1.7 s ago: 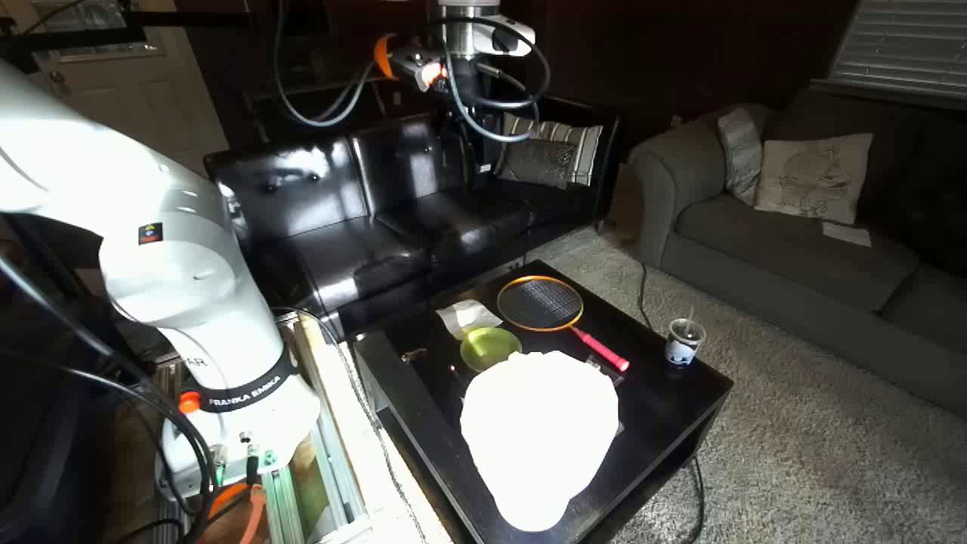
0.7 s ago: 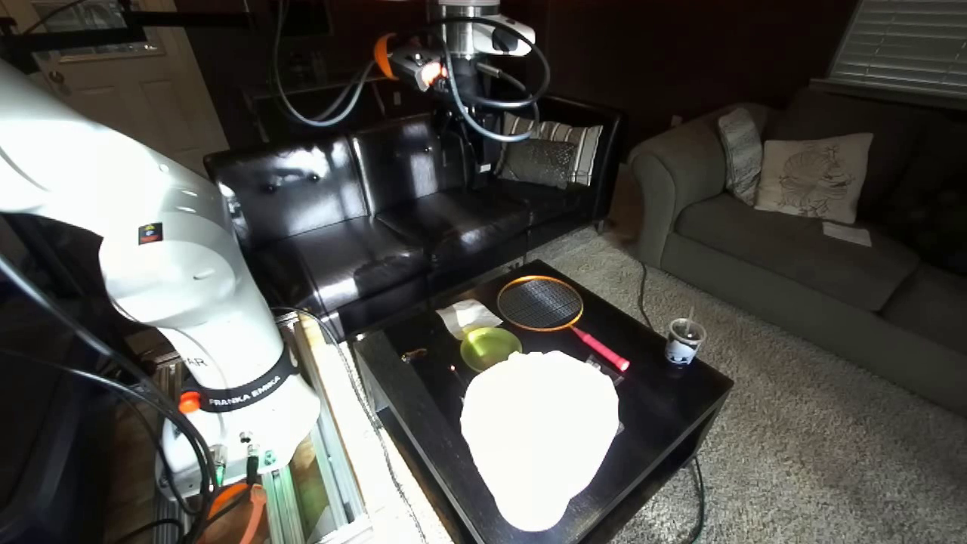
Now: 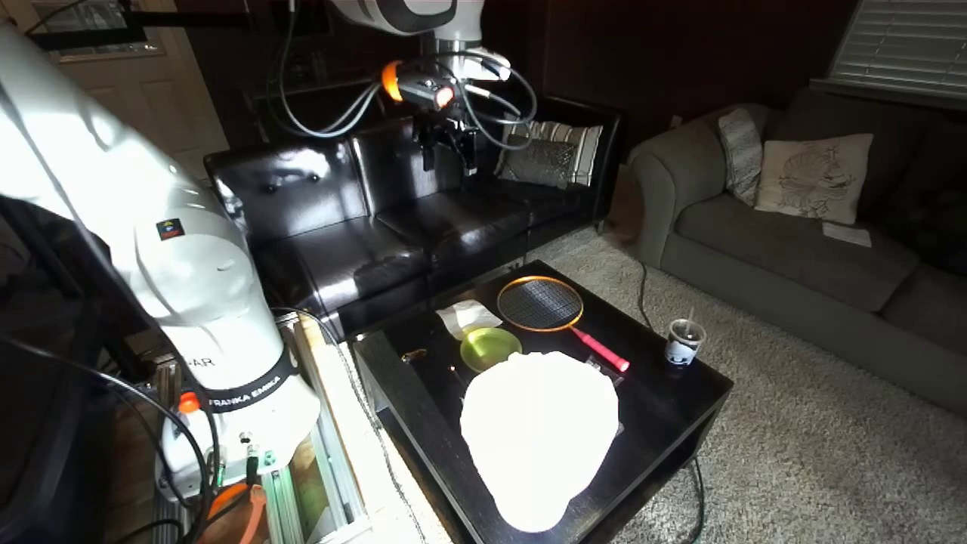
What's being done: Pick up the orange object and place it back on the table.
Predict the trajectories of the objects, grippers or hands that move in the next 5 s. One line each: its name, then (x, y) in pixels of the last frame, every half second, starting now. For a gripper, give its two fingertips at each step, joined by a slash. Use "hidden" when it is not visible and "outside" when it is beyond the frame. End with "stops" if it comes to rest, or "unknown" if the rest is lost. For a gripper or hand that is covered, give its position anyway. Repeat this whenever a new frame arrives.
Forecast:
gripper: (467, 186)/(433, 171) (441, 203)/(406, 198) (442, 205)/(406, 202) (431, 216)/(397, 216) (398, 252)/(364, 260) (387, 277)/(354, 285) (376, 289)/(343, 296) (369, 317)/(339, 322) (398, 327)/(369, 334) (411, 335)/(383, 344) (418, 341)/(390, 350)

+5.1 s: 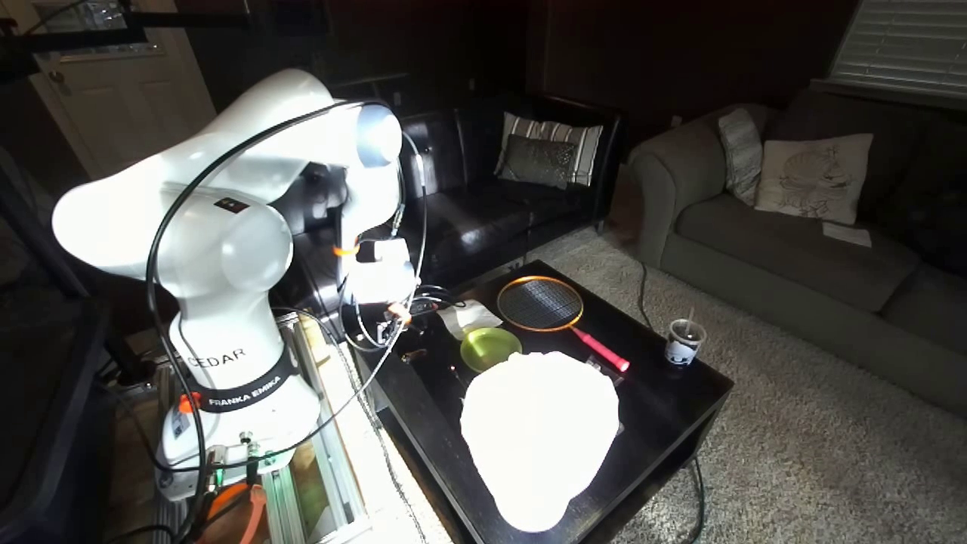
gripper: (419, 341)/(392, 350) (425, 344)/(398, 354) (426, 348)/(399, 357) (428, 349)/(401, 358) (428, 350)/(402, 359) (427, 352)/(405, 359) (431, 345)/(408, 352) stops

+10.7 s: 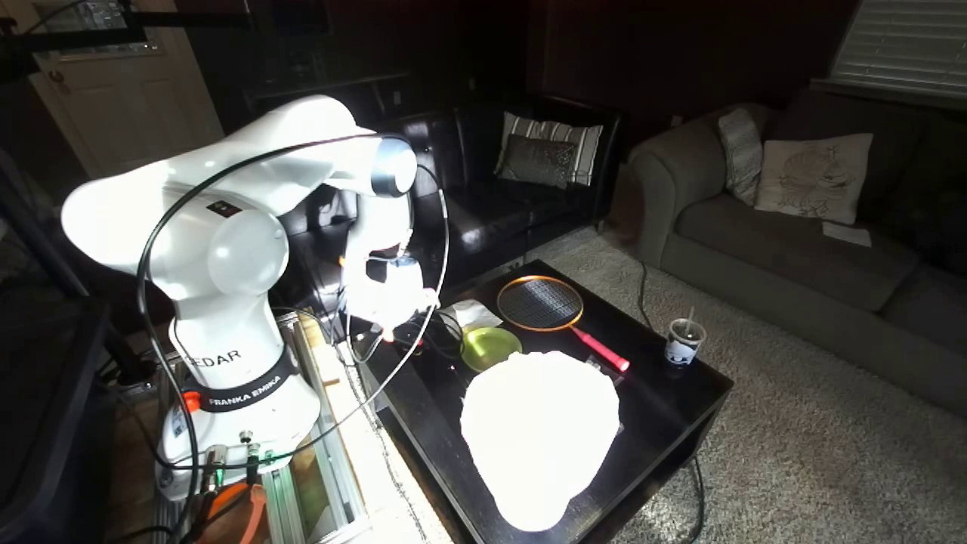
gripper: (425, 351)/(400, 343) (425, 352)/(404, 346) (432, 334)/(411, 329) (433, 327)/(411, 324) (433, 329)/(410, 327) (419, 347)/(397, 343) (409, 350)/(385, 346) (408, 352)/(384, 352) (415, 352)/(390, 356) stops

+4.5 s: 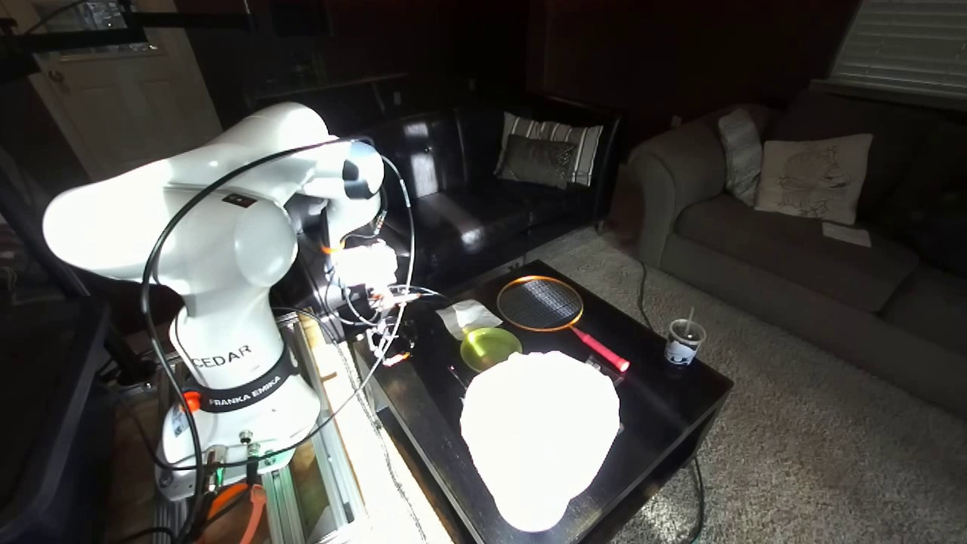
small orange and black tool: (396, 358) (396, 355) (403, 350) (408, 349) (416, 351) (439, 372) stops
gripper: (413, 356)/(388, 363) (412, 351)/(389, 361) (418, 345)/(398, 356) (420, 343)/(404, 354) (426, 342)/(409, 353) (432, 335)/(411, 347) (435, 334)/(412, 347) (449, 341)/(425, 352) (449, 362)/(420, 369) (435, 359)/(405, 361) (432, 356)/(402, 356)

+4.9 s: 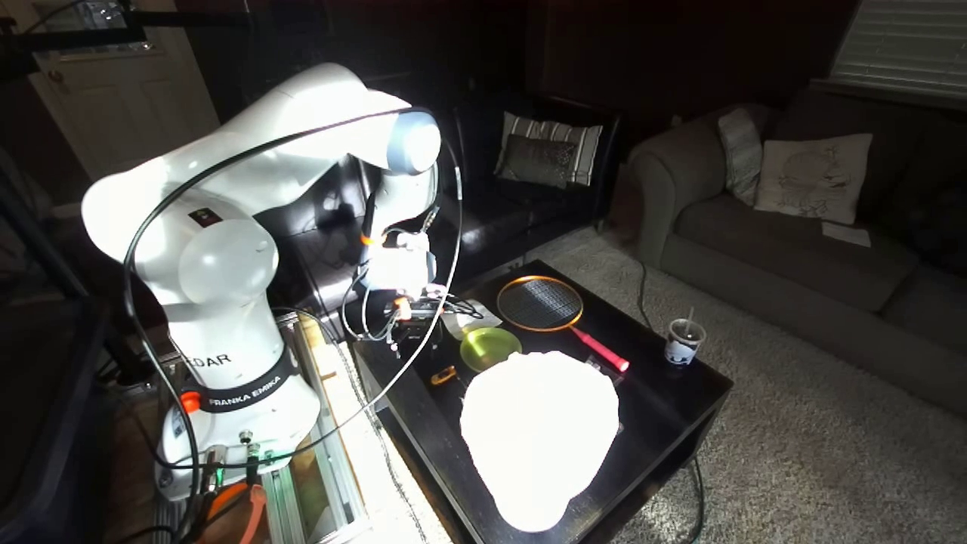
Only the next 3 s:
gripper: (433, 356)/(402, 357) (439, 355)/(411, 351) (455, 361)/(432, 351) (462, 364)/(442, 351) (461, 355)/(442, 341) (454, 345)/(435, 330) (441, 336)/(424, 319)

